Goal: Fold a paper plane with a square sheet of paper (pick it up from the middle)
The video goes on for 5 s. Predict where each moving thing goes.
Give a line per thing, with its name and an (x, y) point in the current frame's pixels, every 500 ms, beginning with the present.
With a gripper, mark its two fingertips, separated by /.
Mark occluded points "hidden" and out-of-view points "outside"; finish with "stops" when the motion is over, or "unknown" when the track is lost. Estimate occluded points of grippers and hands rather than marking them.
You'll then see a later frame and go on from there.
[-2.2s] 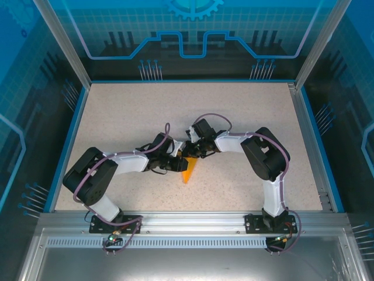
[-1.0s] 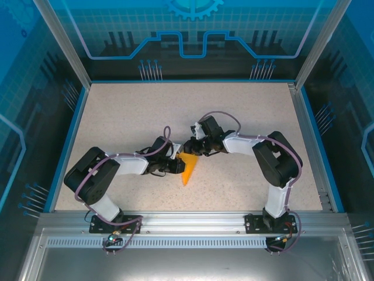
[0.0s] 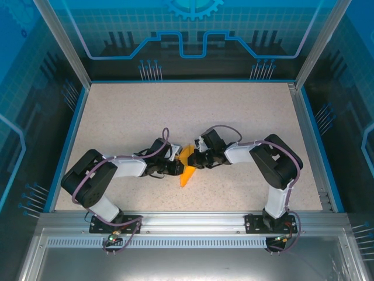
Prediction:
robot's left gripper: (182, 170)/(183, 170) (182, 170)/(184, 170) (182, 164)/(186, 165) (185, 159)/(189, 159) (183, 157)/(186, 157) (175, 159)/(181, 158) (177, 160)/(180, 160) (177, 159)/(182, 159) (178, 160)/(182, 160) (179, 161)/(180, 161) (179, 161)/(179, 161)

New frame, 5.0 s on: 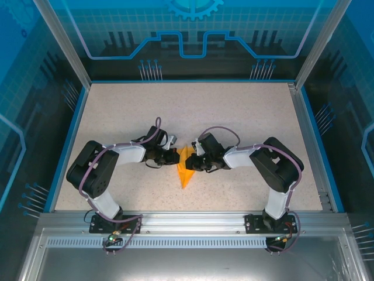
robot's left gripper: (179, 161)/(179, 161) (179, 162)/(179, 162) (180, 160)/(180, 160) (180, 160)/(180, 160) (179, 161)/(179, 161) (172, 159)/(180, 158) (171, 173)/(174, 173) (174, 173)/(176, 173) (177, 169)/(178, 169) (178, 172)/(178, 171) (181, 170)/(181, 170)
robot's right gripper: (186, 167)/(187, 167) (185, 167)/(187, 167) (187, 168)/(190, 169) (185, 174)/(187, 174) stops

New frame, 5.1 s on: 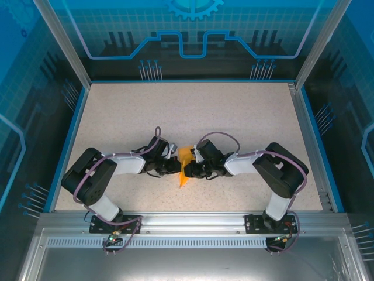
robot's right gripper: (185, 174)/(187, 174) (185, 171)/(188, 171) (188, 168)/(192, 168) (191, 165)/(194, 165) (187, 164)/(190, 164) stops

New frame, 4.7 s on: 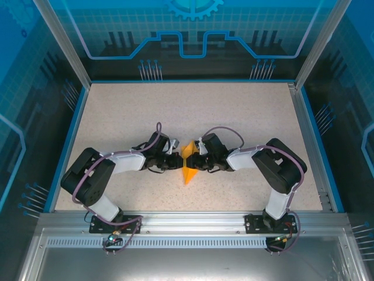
robot's left gripper: (182, 165)/(183, 165) (183, 164)/(184, 164) (184, 163)/(186, 163) (187, 160)/(189, 160) (188, 162)/(189, 162) (188, 164)/(189, 164) (188, 164)/(189, 164) (188, 164)/(189, 164) (188, 163)/(190, 163) (185, 155)/(191, 155) (184, 166)/(189, 166)
robot's right gripper: (186, 164)/(189, 165) (187, 164)/(190, 164) (191, 167)/(194, 167) (194, 168)/(196, 168) (194, 168)/(196, 168) (194, 168)/(196, 168) (194, 164)/(196, 164) (192, 158)/(193, 158) stops

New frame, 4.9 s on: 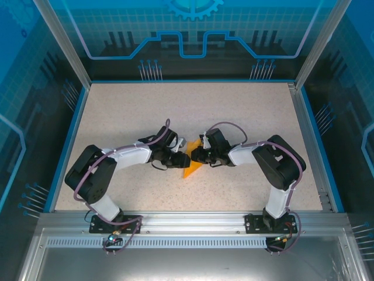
robot's left gripper: (183, 166)/(189, 165) (183, 169)/(187, 169) (186, 169)/(188, 169) (189, 170)/(190, 170) (189, 170)/(190, 170) (189, 170)/(192, 169) (187, 166)/(189, 166) (188, 174)/(189, 174) (189, 174)/(190, 174) (189, 175)/(190, 175) (188, 177)/(188, 177)
robot's right gripper: (191, 157)/(193, 158) (192, 158)/(193, 158) (192, 158)/(193, 158) (194, 159)/(195, 160) (192, 156)/(194, 157) (193, 158)/(194, 159) (192, 158)/(194, 159) (192, 158)/(194, 159) (194, 158)/(195, 158) (197, 155)/(199, 155) (199, 151)/(200, 151)

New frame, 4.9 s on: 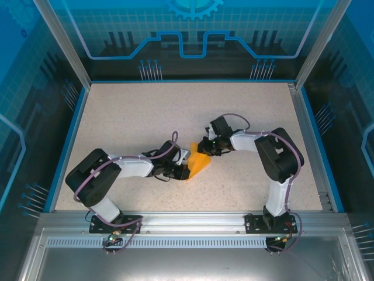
orange folded paper: (199, 158) (202, 149) (203, 148) (201, 155) (200, 156) (201, 155) (203, 154) (203, 154) (202, 157) stops
robot's left gripper: (188, 177)/(188, 177) (187, 179)/(187, 179) (185, 179)/(186, 179) (196, 165)/(196, 165) (194, 166)/(194, 166) (195, 166)/(195, 166) (196, 166)/(196, 166) (196, 167)/(196, 167) (197, 159)/(200, 160) (192, 161)/(195, 162) (190, 163)/(192, 163)
robot's right gripper: (199, 151)/(200, 152) (206, 139)/(208, 139) (206, 140)/(207, 141) (203, 150)/(204, 150) (202, 151)/(203, 151) (206, 144)/(207, 144) (210, 140)/(212, 141) (218, 134)/(219, 135) (206, 150)/(211, 152) (202, 153)/(208, 156) (198, 152)/(204, 155)

